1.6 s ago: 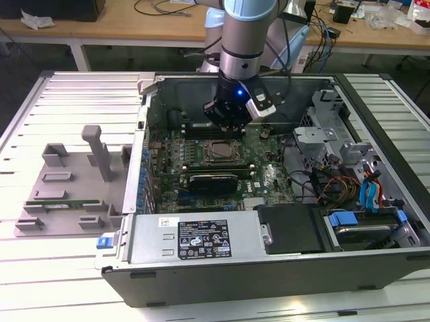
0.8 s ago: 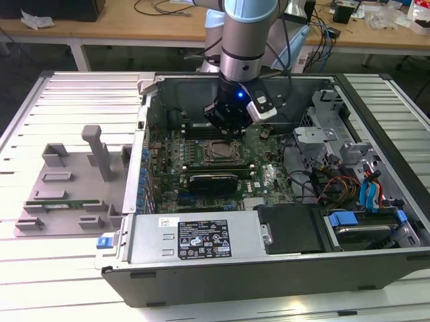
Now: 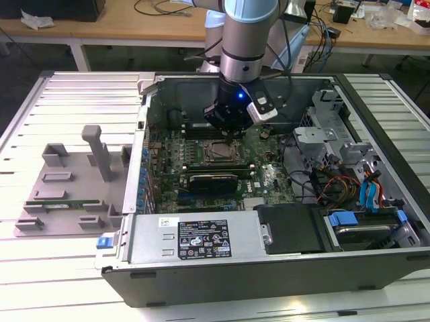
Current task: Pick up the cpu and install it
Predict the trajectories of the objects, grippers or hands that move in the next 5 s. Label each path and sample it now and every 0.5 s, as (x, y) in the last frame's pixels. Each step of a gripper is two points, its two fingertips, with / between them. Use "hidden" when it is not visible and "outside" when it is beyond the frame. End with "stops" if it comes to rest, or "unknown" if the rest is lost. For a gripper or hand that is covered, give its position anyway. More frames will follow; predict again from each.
gripper: (229, 141)/(228, 141) (229, 139)/(229, 139) (230, 139)/(229, 139) (230, 137)/(230, 137) (230, 135)/(230, 135) (231, 131)/(231, 131) stops

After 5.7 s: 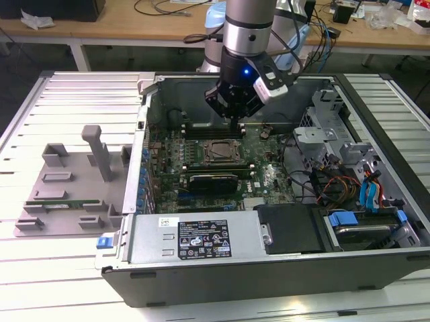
gripper: (233, 130)/(232, 130) (233, 135)/(233, 135) (234, 139)/(234, 139) (234, 141)/(234, 141) (235, 145)/(234, 145) (235, 147)/(234, 147) (235, 149)/(235, 149) (234, 150)/(233, 150) (232, 147)/(231, 147) (227, 150)/(226, 150) (218, 154)/(218, 154)

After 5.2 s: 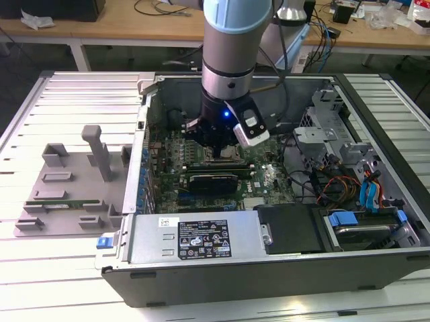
gripper: (216, 156)/(216, 156) (214, 159)/(214, 159) (213, 159)/(213, 159) (213, 160)/(212, 160) (210, 162)/(210, 162) (209, 163)/(208, 163) (206, 164)/(206, 164) (204, 164)/(204, 164) stops

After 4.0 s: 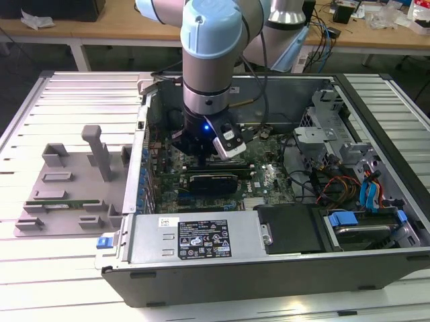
gripper: (202, 163)/(202, 163) (202, 161)/(202, 161) (202, 162)/(202, 162) (203, 158)/(203, 158) (207, 156)/(207, 156) (209, 155)/(209, 155) (210, 154)/(209, 154) (210, 152)/(210, 152) (210, 148)/(210, 148) (210, 146)/(210, 146) (211, 142)/(210, 142)

